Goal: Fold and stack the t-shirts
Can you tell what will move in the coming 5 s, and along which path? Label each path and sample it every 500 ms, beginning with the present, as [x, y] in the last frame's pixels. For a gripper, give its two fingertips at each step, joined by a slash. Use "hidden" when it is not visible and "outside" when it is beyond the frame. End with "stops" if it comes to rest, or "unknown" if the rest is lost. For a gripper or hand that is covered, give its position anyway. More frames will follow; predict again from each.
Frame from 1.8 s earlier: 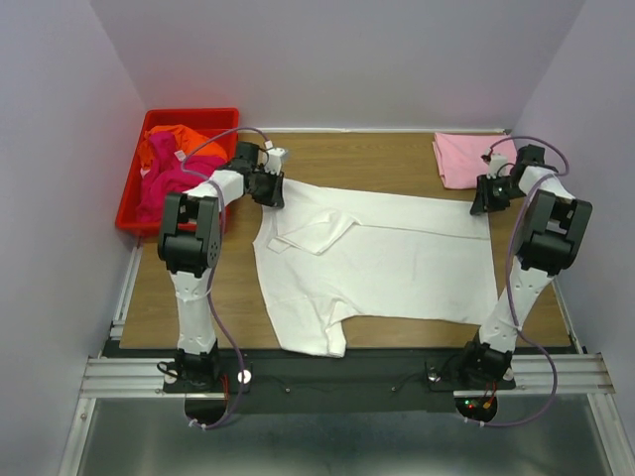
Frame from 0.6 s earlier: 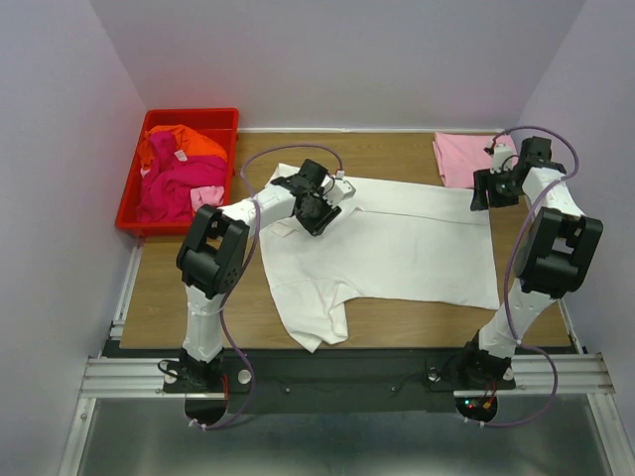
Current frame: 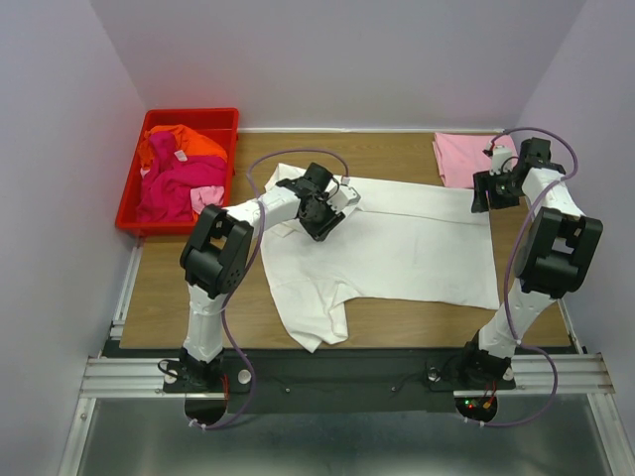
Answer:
left gripper: [319, 241]/[343, 216] [321, 238]/[334, 225] [323, 238]/[330, 232] [329, 243]/[335, 239] [337, 249]/[347, 233] [311, 232]/[323, 215] [277, 220]/[285, 219] [275, 234]/[285, 233] [272, 239]/[285, 238] stops
right gripper: [471, 211]/[486, 211] [472, 212]/[486, 212] [472, 213]/[486, 213] [471, 215]/[486, 214] [471, 216]/[486, 215] [469, 233]/[485, 230] [466, 250]/[483, 245] [424, 232]/[441, 229] [354, 228]/[370, 227] [338, 234]/[352, 236] [337, 239]/[349, 243]

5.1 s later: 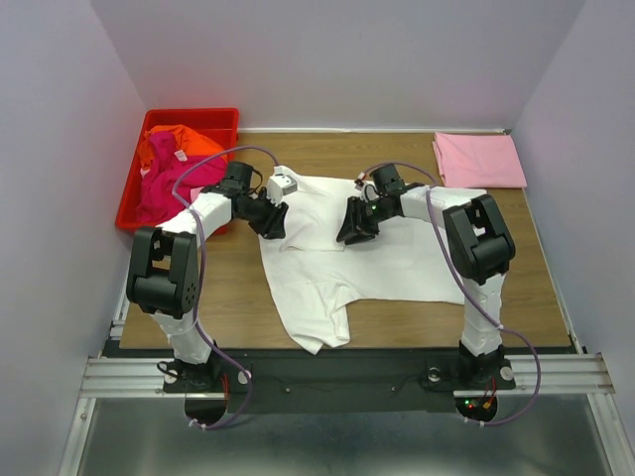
left gripper: [272, 239]/[285, 237] [272, 241]/[285, 239] [273, 244]/[286, 242] [274, 246]/[288, 243] [274, 246]/[289, 243] [277, 250]/[292, 247] [277, 255]/[292, 253] [274, 255]/[286, 251] [276, 259]/[290, 256] [276, 262]/[292, 261] [277, 231]/[292, 228]
right gripper: [336, 240]/[348, 244] [338, 241]/[345, 245] [338, 241]/[343, 243] [337, 242]/[346, 246] [337, 246]/[343, 249] [337, 242]/[342, 245] [338, 238]/[342, 240] [340, 238]/[344, 240] [343, 240]/[347, 242] [345, 244]/[350, 246] [365, 223]/[375, 226]

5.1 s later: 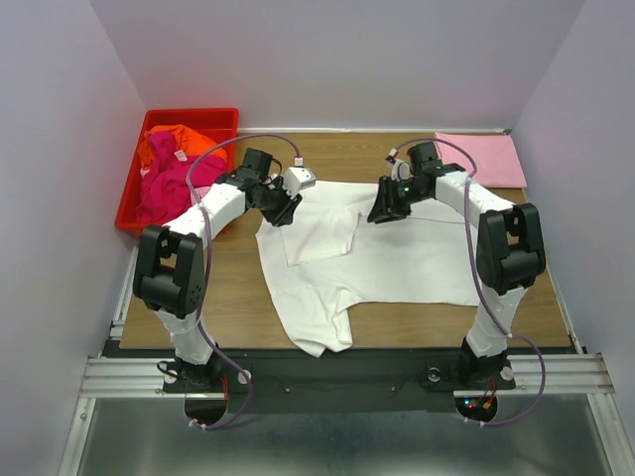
white t-shirt: [368, 252] [368, 252] [363, 239] stops
left gripper: [277, 226]/[292, 223] [281, 208]/[290, 206] [271, 193]/[279, 192] [253, 221]/[270, 217] [248, 243]/[266, 241] [249, 254]/[266, 253] [258, 270]/[276, 269] [261, 277]/[277, 276] [264, 293]/[280, 292] stops
right gripper: [368, 220]/[379, 223] [408, 208]/[416, 209] [404, 198]/[415, 202] [426, 216]/[445, 242] [443, 252]/[469, 279] [447, 270]/[475, 296] [478, 286]/[485, 288] [480, 272]/[487, 274] [480, 274]/[487, 276] [480, 279]/[487, 282] [480, 285]/[487, 288]

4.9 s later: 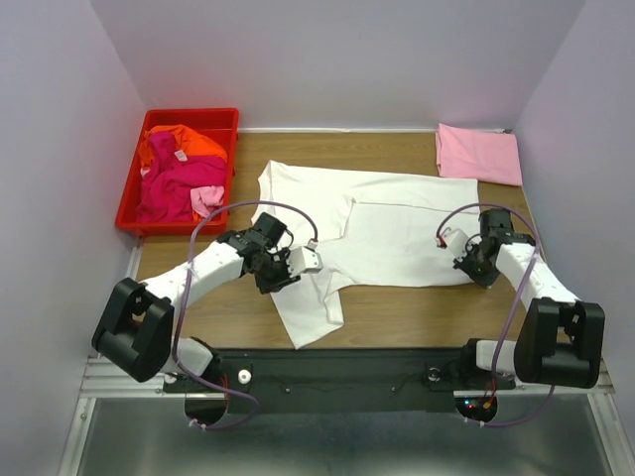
white t-shirt: [363, 239] [363, 239] [358, 244] [359, 236] [360, 223] [359, 220] [360, 219] [360, 219] [360, 219] [363, 227] [367, 242]
left gripper: [263, 293]/[278, 291] [268, 295]/[278, 292] [258, 298]/[265, 295] [253, 266]/[261, 263] [252, 229]/[262, 226] [257, 218]/[268, 218] [261, 215]/[271, 215] [250, 209]/[264, 208] [249, 228]/[262, 228] [252, 253]/[260, 253] [243, 264]/[260, 259]
right gripper: [480, 285]/[487, 288] [479, 286]/[486, 289] [482, 286]/[489, 289] [483, 264]/[490, 267] [480, 234]/[488, 236] [476, 226]/[483, 227] [474, 226]/[480, 226] [458, 192]/[475, 219] [458, 198]/[470, 232] [470, 231]/[476, 240] [464, 210]/[473, 243]

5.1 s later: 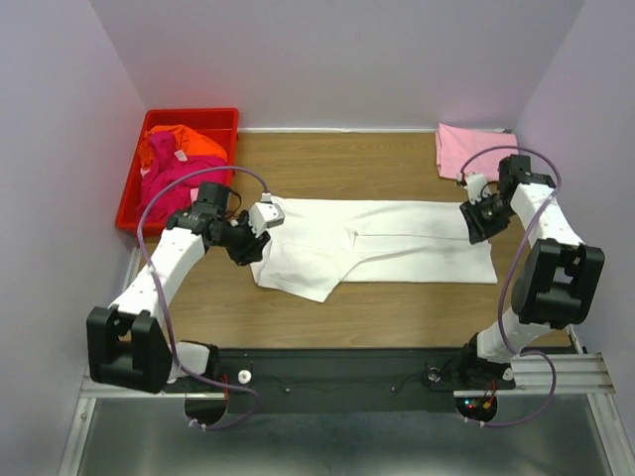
left gripper: [241, 265]/[260, 260] [292, 298]/[323, 291] [269, 286]/[297, 279] [223, 261]/[244, 256] [220, 260]/[240, 256] [221, 260]/[240, 256] [221, 261]/[240, 257] [220, 253]/[241, 249] [226, 243]/[247, 239] [238, 241]/[259, 236] [253, 242]/[273, 236]
right gripper: [462, 206]/[472, 243] [439, 202]/[442, 243] [391, 229]/[397, 265] [310, 278]/[326, 304] [297, 282]/[322, 303] [293, 287]/[324, 305] [295, 291]/[325, 304] [299, 282]/[325, 289] [305, 244]/[329, 252] [314, 229]/[333, 236] [325, 223]/[337, 229]

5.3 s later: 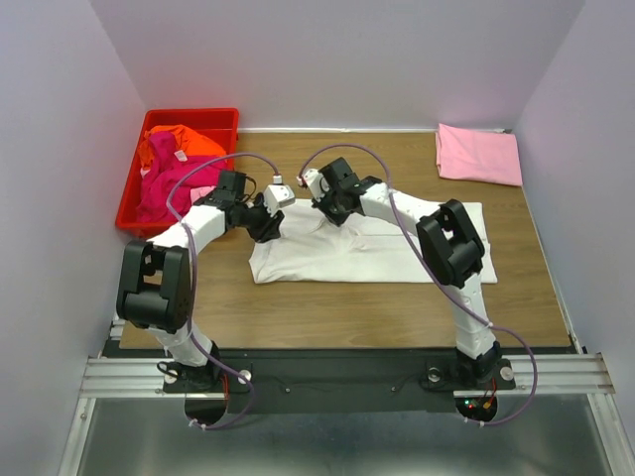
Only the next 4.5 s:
left gripper: [261, 242]/[280, 236] [264, 240]/[284, 234] [266, 236]/[287, 229] [268, 231]/[289, 225] [269, 223]/[289, 217] [266, 214]/[287, 207] [269, 206]/[289, 198] [270, 203]/[290, 195] [269, 205]/[289, 196] [269, 201]/[290, 191]
right gripper: [330, 220]/[339, 225] [335, 219]/[342, 222] [335, 219]/[342, 222] [335, 219]/[342, 222] [336, 219]/[343, 222] [336, 219]/[343, 222] [338, 215]/[346, 219] [339, 211]/[348, 215] stops

